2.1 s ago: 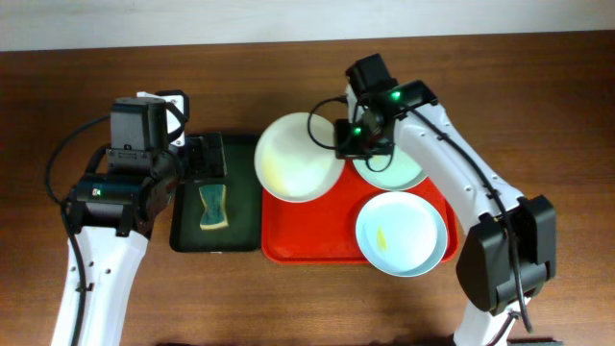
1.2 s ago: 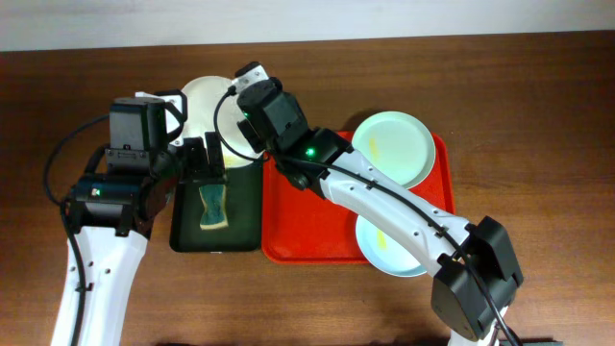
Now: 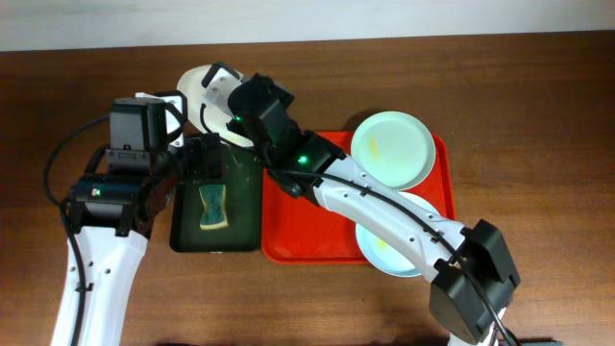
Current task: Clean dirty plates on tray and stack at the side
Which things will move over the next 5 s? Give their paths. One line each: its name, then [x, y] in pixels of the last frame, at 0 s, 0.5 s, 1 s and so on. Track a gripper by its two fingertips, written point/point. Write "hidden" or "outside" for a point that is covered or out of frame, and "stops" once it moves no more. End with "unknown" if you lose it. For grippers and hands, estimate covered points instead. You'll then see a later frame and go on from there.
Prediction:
white plate: [218, 107] [224, 109] [248, 123] [342, 98] [458, 95] [505, 155] [493, 179] stops
robot's right gripper: [246, 80]/[246, 79] [254, 83]/[254, 83] [292, 107]/[292, 106] [382, 98]/[382, 98] [499, 123]/[500, 123] [544, 178]/[544, 178] [520, 202]/[530, 213] [495, 190]/[526, 209] [437, 216]/[466, 222] [438, 234]/[449, 236] [418, 233]/[431, 236]

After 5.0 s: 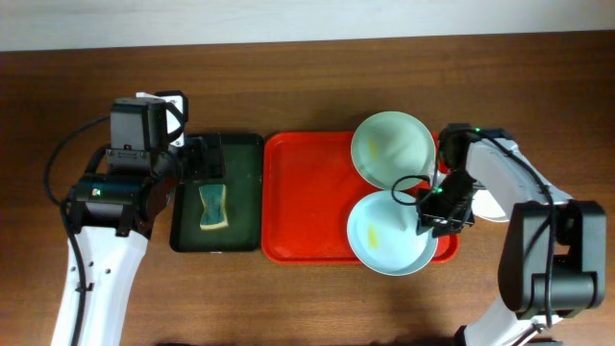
light blue plate: [392, 233] [392, 233] [388, 232] [360, 225] [321, 214] [307, 210] stops
robot's left gripper: [164, 149]/[218, 145] [164, 149]/[218, 145] [164, 149]/[218, 145] [164, 149]/[218, 145] [164, 149]/[218, 145] [164, 149]/[218, 145] [164, 149]/[218, 145] [165, 148]/[219, 144] [181, 179]/[231, 175] [185, 181]/[231, 177] [187, 183]/[229, 180]
robot's right gripper: [418, 233]/[431, 236] [426, 225]/[439, 226] [431, 237]/[435, 237] [408, 231]/[409, 231] [353, 212]/[353, 212] [344, 199]/[363, 203] [336, 186]/[373, 192] [343, 193]/[355, 193] [346, 205]/[356, 205] [348, 205]/[351, 205] [351, 203]/[351, 203]

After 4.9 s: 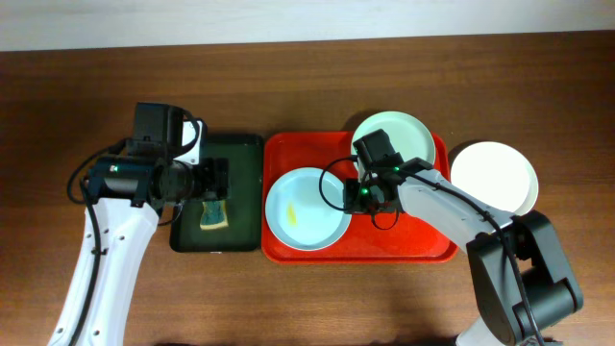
light blue plate: [308, 209] [311, 207] [320, 206] [321, 205] [321, 205] [322, 205] [321, 204] [321, 204] [319, 203] [315, 199] [314, 199]
green and yellow sponge: [213, 207] [213, 207] [213, 207] [213, 207] [213, 207] [214, 207] [211, 195] [208, 179] [205, 168] [218, 170] [261, 172]
robot's left gripper: [187, 183]/[229, 180] [194, 190]/[227, 186] [203, 199]/[228, 195] [206, 200]/[226, 198] [205, 205]/[222, 203] [213, 209]/[218, 209] [211, 186]/[211, 186] [202, 169]/[202, 169] [203, 169]/[203, 169] [209, 172]/[209, 172] [268, 168]/[268, 168]
robot's right gripper: [351, 204]/[351, 204] [355, 205]/[355, 205] [364, 207]/[364, 207] [364, 207]/[365, 207] [365, 207]/[365, 207] [359, 207]/[375, 209] [362, 211]/[376, 213] [352, 207]/[366, 209] [360, 208]/[366, 208] [357, 201]/[357, 201] [356, 203]/[356, 203]

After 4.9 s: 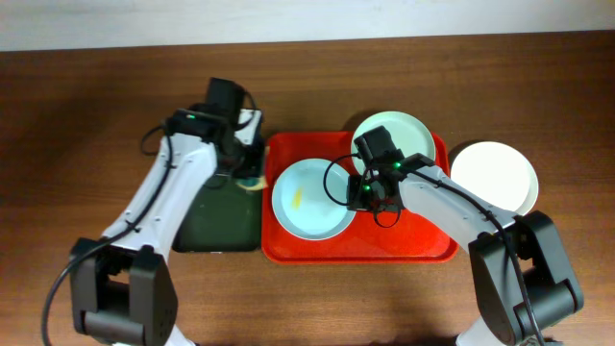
green and yellow sponge: [254, 168] [290, 185] [301, 194] [296, 184] [292, 188] [291, 189] [291, 189] [291, 189] [299, 192] [307, 194] [311, 189]
robot's left gripper: [252, 168]/[252, 168] [293, 184]/[293, 184] [300, 196]/[300, 196] [298, 177]/[298, 177] [295, 190]/[295, 190] [294, 190]/[294, 190] [294, 190]/[294, 190] [294, 190]/[294, 190] [289, 186]/[289, 186] [310, 196]/[310, 196] [305, 177]/[305, 177]

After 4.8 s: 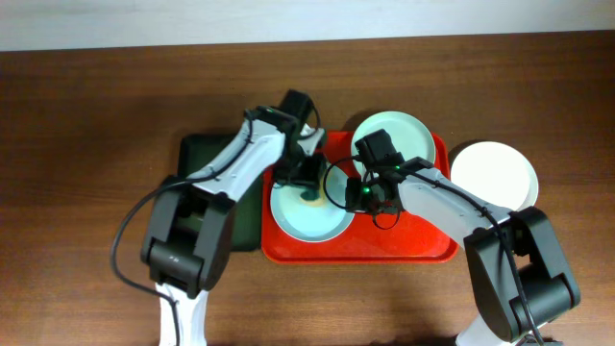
green and yellow sponge: [313, 185] [306, 195] [305, 197] [306, 193] [308, 190] [301, 190] [305, 192] [306, 190] [306, 200] [262, 178] [236, 207]
robot's left gripper: [317, 186]/[317, 186] [300, 196]/[300, 196] [312, 188]/[312, 188] [292, 195]/[292, 195] [313, 196]/[313, 196] [303, 193]/[303, 193] [326, 201]/[326, 201] [296, 187]/[296, 187] [316, 206]/[316, 206] [265, 178]/[265, 178] [237, 207]/[237, 207]

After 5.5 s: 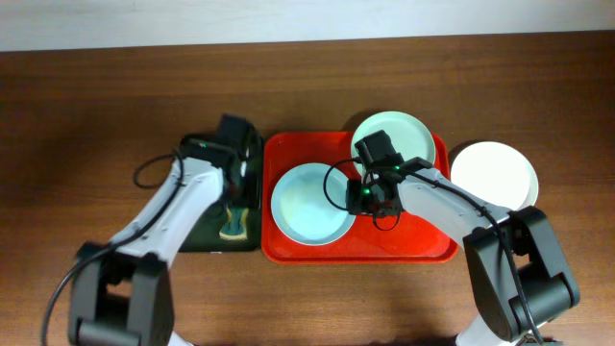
light blue plate: [313, 204] [313, 204] [313, 204] [312, 188] [301, 154] [256, 138] [227, 121] [218, 103] [216, 85] [215, 73] [218, 77]
robot's left gripper: [221, 197]/[251, 198] [140, 165]/[190, 145] stops
robot's right gripper: [348, 206]/[361, 207] [349, 207]/[361, 209] [352, 208]/[359, 209] [358, 211]/[358, 211] [347, 151]/[347, 151] [295, 137]/[295, 137] [271, 105]/[271, 105] [258, 79]/[258, 79] [261, 62]/[261, 61] stops

